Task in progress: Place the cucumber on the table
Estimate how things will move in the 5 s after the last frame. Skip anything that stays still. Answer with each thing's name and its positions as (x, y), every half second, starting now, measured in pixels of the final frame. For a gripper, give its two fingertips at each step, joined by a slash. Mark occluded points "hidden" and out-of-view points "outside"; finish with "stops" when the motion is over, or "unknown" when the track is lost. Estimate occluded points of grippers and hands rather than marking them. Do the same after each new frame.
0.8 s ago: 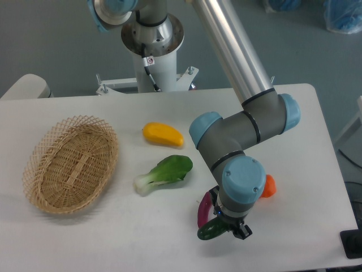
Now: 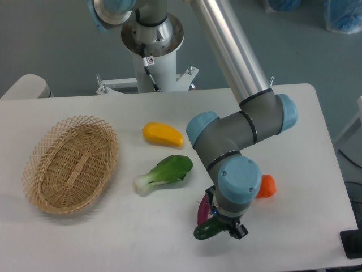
dark green cucumber: (219, 223) (192, 223) (168, 222) (153, 220) (143, 216) (137, 215) (138, 217) stops
gripper: (225, 223)/(224, 221) (199, 223)/(198, 221) (163, 222)/(162, 221) (156, 225)/(154, 223) (144, 220)/(143, 217) (139, 220)/(136, 211) (142, 231)/(132, 207) (149, 237)/(136, 208) (185, 237)/(166, 208) (219, 238)/(199, 209) (237, 239)/(218, 209)

